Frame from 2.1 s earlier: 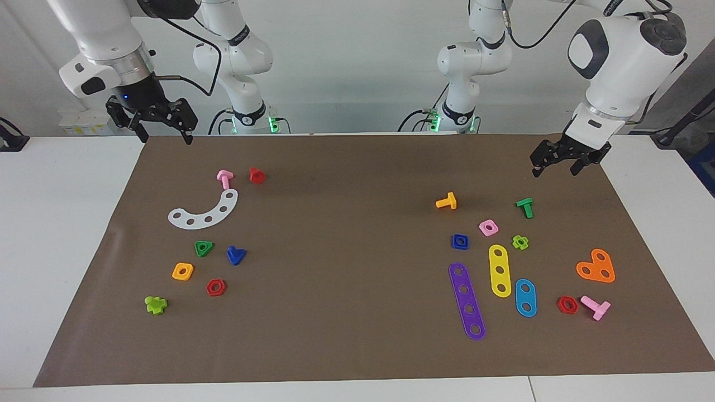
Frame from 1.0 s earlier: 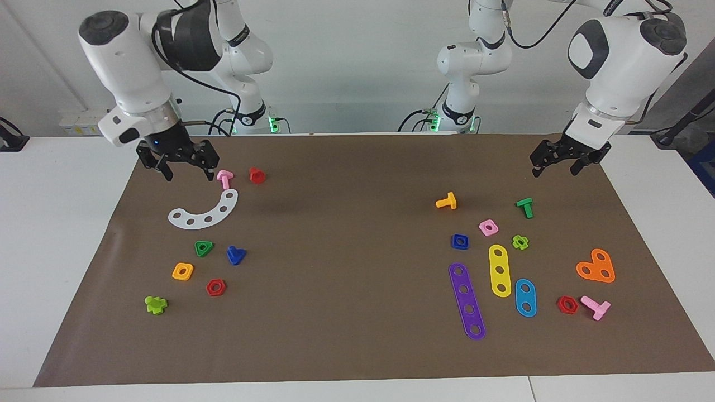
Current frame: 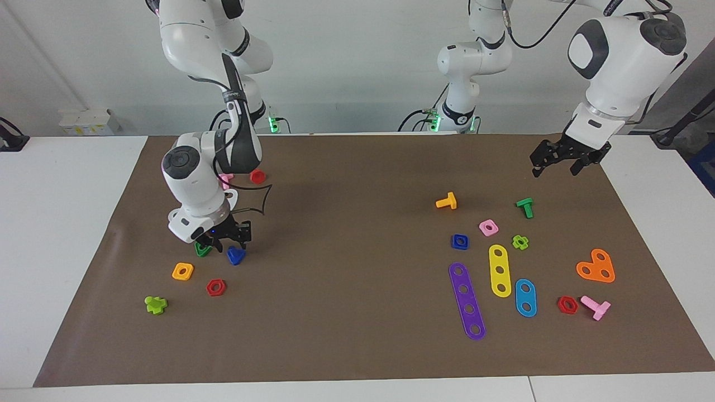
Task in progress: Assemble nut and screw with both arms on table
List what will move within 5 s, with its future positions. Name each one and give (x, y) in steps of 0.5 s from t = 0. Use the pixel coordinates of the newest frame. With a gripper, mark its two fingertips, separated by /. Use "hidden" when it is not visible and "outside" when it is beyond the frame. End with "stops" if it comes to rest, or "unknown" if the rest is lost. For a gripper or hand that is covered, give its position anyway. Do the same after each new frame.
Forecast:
blue triangular-head screw: (236, 256) (236, 256) (236, 256) (246, 250) (286, 235) (340, 226) (362, 229) (368, 232) stops
robot's left gripper: (538, 173)/(574, 171) (538, 173)/(574, 171) (538, 173)/(574, 171) (538, 173)/(574, 171) (538, 173)/(574, 171) (538, 173)/(574, 171) (538, 173)/(574, 171) (535, 173)/(571, 172) (526, 178)/(563, 177) (478, 193)/(513, 195) (455, 228)/(486, 231)
robot's right gripper: (220, 250)/(243, 247) (223, 253)/(240, 250) (228, 255)/(237, 253) (231, 253)/(238, 252) (279, 232)/(286, 233) (349, 220)/(356, 220) (364, 227)/(370, 228) (358, 229)/(375, 231) (318, 228)/(351, 233) (222, 212)/(257, 220) (152, 169)/(189, 175)

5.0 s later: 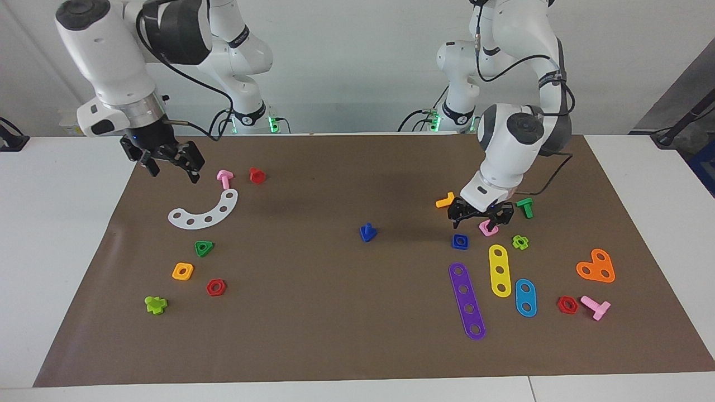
blue square nut: (459, 241) (459, 241) (459, 241) (459, 241) (460, 242) (461, 242) (460, 242) (455, 241) (416, 230) (382, 220) (371, 222)
robot's left gripper: (457, 226)/(488, 229) (442, 239)/(472, 244) (445, 239)/(473, 245) (449, 240)/(474, 246) (451, 240)/(472, 246) (452, 241)/(471, 245) (454, 242)/(469, 245) (448, 241)/(463, 243) (404, 231)/(420, 231) (371, 221)/(386, 221) (363, 224)/(378, 224)
robot's right gripper: (156, 173)/(194, 179) (134, 141)/(175, 146) (141, 143)/(182, 147) stops

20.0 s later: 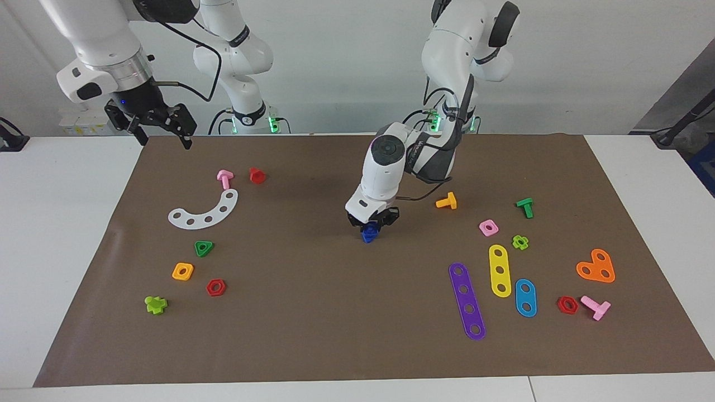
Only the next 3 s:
robot's left gripper: (361, 230)/(376, 229) (353, 230)/(382, 229) (361, 223)/(393, 221) (473, 207)/(508, 204) (525, 184)/(560, 181) (539, 164)/(576, 160) (544, 164)/(583, 162)

